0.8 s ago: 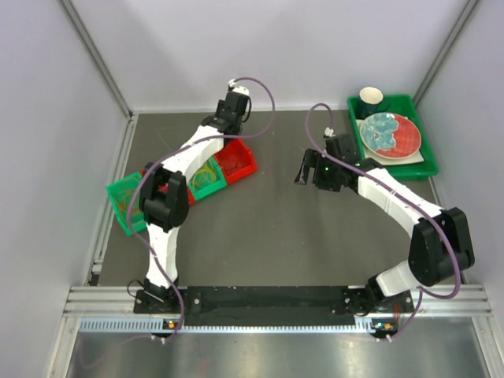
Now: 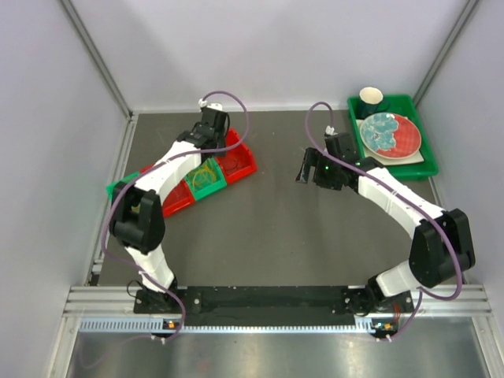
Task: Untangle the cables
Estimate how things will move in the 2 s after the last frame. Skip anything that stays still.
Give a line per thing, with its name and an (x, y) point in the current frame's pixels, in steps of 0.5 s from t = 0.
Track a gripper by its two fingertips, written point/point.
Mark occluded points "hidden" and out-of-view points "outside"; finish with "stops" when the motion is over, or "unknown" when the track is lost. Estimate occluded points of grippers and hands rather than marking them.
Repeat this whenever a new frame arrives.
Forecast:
robot's left gripper: (209, 151)/(219, 151) (212, 151)/(221, 150) (216, 149)/(225, 149) (221, 144)/(229, 144) (208, 135)/(223, 134)
robot's right gripper: (298, 180)/(320, 184) (298, 180)/(320, 185) (298, 180)/(320, 185) (298, 178)/(321, 183) (310, 169)/(337, 173)

